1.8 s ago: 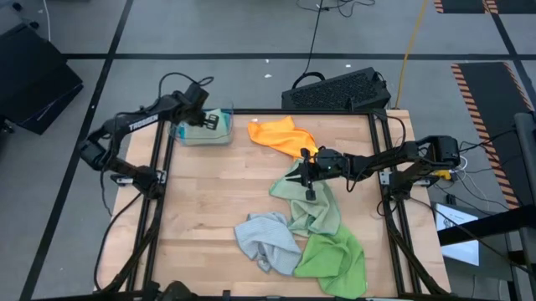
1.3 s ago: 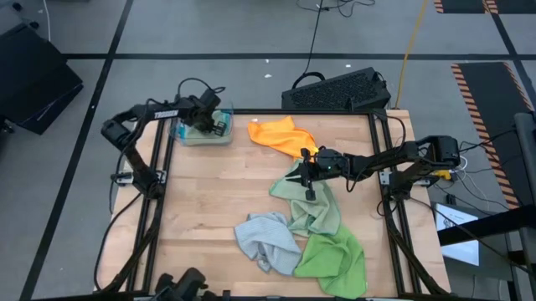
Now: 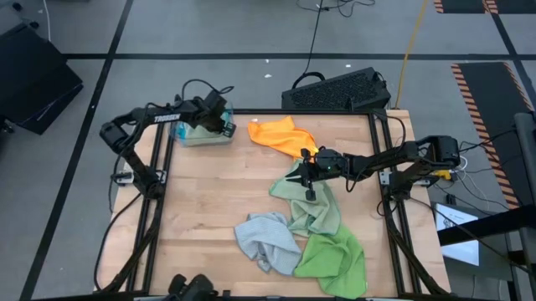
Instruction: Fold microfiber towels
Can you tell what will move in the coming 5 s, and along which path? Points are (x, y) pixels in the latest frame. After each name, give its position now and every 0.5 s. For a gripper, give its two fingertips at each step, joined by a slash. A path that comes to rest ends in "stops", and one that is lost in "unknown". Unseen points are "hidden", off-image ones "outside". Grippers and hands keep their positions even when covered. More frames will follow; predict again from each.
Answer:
robot's left gripper: (221, 129)/(221, 129) (198, 125)/(198, 125) (190, 130)/(190, 130) (193, 128)/(193, 128) (195, 128)/(195, 128) (197, 114)/(197, 114) (235, 141)/(236, 141) (257, 171)/(257, 171) (267, 188)/(267, 188) (264, 196)/(264, 196) (268, 192)/(269, 192)
robot's right gripper: (286, 179)/(286, 177) (286, 180)/(286, 177) (286, 182)/(286, 182) (286, 182)/(286, 182) (286, 182)/(286, 182) (288, 184)/(288, 184) (296, 186)/(296, 186) (313, 174)/(315, 169) (309, 173)/(310, 170) (307, 172)/(308, 171) (310, 175)/(313, 169)

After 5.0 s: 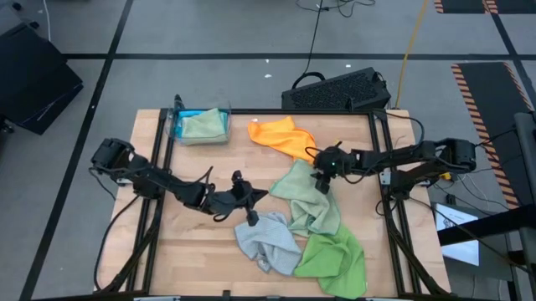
robot's left gripper: (268, 192)/(269, 192) (270, 178)/(270, 180) (271, 178)/(274, 192) (276, 176)/(279, 185) (278, 175)/(278, 175) (270, 163)/(270, 163) (270, 165)/(270, 165) (270, 164)/(270, 164) (263, 160)/(263, 160) (251, 189)/(252, 189) (252, 194)/(252, 195)
robot's right gripper: (310, 175)/(313, 169) (300, 174)/(300, 174) (291, 179)/(291, 178) (290, 177)/(290, 177) (298, 178)/(298, 173) (320, 200)/(321, 191) (321, 196)/(323, 188) (324, 194)/(325, 193) (315, 175)/(315, 174) (321, 206)/(321, 201) (325, 210)/(324, 199)

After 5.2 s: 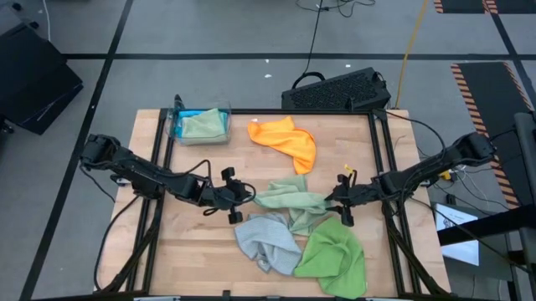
pale green microfiber towel: (297, 201) (298, 201) (295, 195) (289, 183) (286, 170) (286, 162) (284, 167) stops
robot's left gripper: (252, 194)/(252, 195) (252, 192)/(252, 193) (261, 170)/(261, 171) (250, 172)/(250, 173) (246, 141)/(246, 142) (250, 117)/(250, 118) (246, 141)/(246, 142) (246, 161)/(246, 162) (246, 169)/(246, 170) (248, 172)/(248, 172) (249, 175)/(249, 176)
robot's right gripper: (325, 209)/(325, 201) (322, 206)/(322, 206) (326, 180)/(326, 180) (335, 159)/(335, 159) (345, 141)/(345, 141) (327, 124)/(327, 124) (322, 148)/(322, 148) (323, 169)/(323, 169) (324, 173)/(324, 173) (327, 179)/(327, 179) (324, 184)/(324, 184)

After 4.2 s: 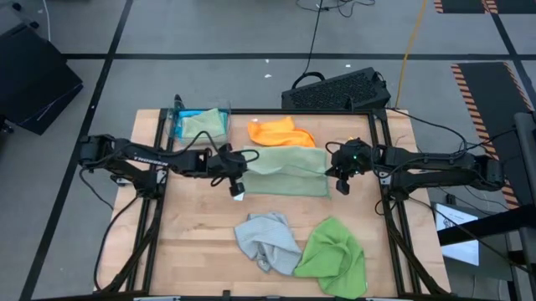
robot's left gripper: (248, 170)/(248, 170) (249, 174)/(249, 174) (248, 175)/(248, 176) (247, 175)/(248, 177) (242, 176)/(243, 183) (234, 182)/(235, 188) (235, 183)/(236, 190) (251, 181)/(253, 188) (278, 182)/(281, 194) (286, 183)/(289, 197) (295, 177)/(299, 192)
robot's right gripper: (325, 174)/(325, 174) (327, 182)/(327, 182) (326, 187)/(326, 187) (326, 192)/(326, 188) (329, 196)/(329, 187) (332, 196)/(332, 185) (327, 197)/(327, 185) (326, 191)/(326, 191) (320, 191)/(320, 190) (316, 186)/(316, 186) (313, 182)/(313, 181)

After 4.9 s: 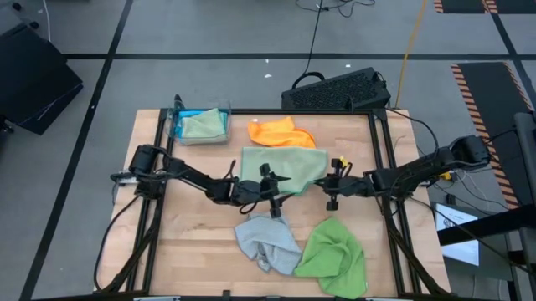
pale green microfiber towel: (282, 171) (282, 171) (281, 171) (279, 173) (279, 174) (278, 175) (275, 175) (273, 175) (280, 148) (286, 145) (279, 180)
robot's left gripper: (291, 179)/(295, 194) (306, 173)/(310, 185) (306, 182)/(306, 182) (302, 189)/(302, 189) (303, 190)/(303, 190) (304, 193)/(304, 193) (301, 191)/(301, 191) (290, 181)/(290, 182) (280, 130)/(280, 130) (275, 134)/(275, 134) (275, 196)/(275, 197)
robot's right gripper: (314, 182)/(314, 181) (306, 180)/(306, 179) (307, 184)/(307, 182) (323, 188)/(323, 176) (325, 180)/(326, 170) (323, 179)/(323, 170) (321, 177)/(321, 176) (312, 183)/(312, 183) (314, 126)/(314, 126) (319, 141)/(319, 140) (311, 194)/(311, 194)

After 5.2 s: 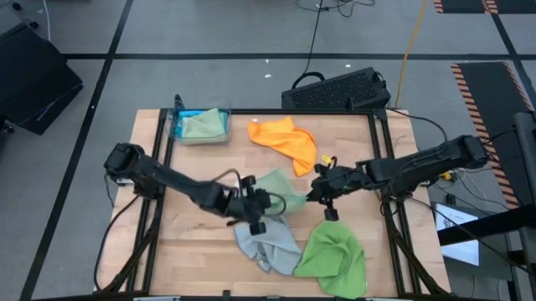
pale green microfiber towel: (273, 191) (270, 197) (268, 198) stops
robot's left gripper: (271, 202)/(271, 202) (272, 214)/(272, 214) (269, 213)/(270, 214) (258, 202)/(259, 203) (252, 194)/(252, 194) (247, 187)/(250, 189) (248, 187)/(255, 195) (259, 205)/(264, 219) (258, 214)/(262, 227) (256, 215)/(257, 222) (255, 217)/(255, 218)
robot's right gripper: (305, 200)/(305, 199) (299, 199)/(299, 198) (297, 192)/(297, 192) (288, 185)/(288, 185) (284, 178)/(284, 177) (283, 174)/(282, 167) (296, 207)/(292, 198) (299, 214)/(295, 202) (295, 212)/(292, 202) (291, 204)/(291, 203) (286, 206)/(286, 206)

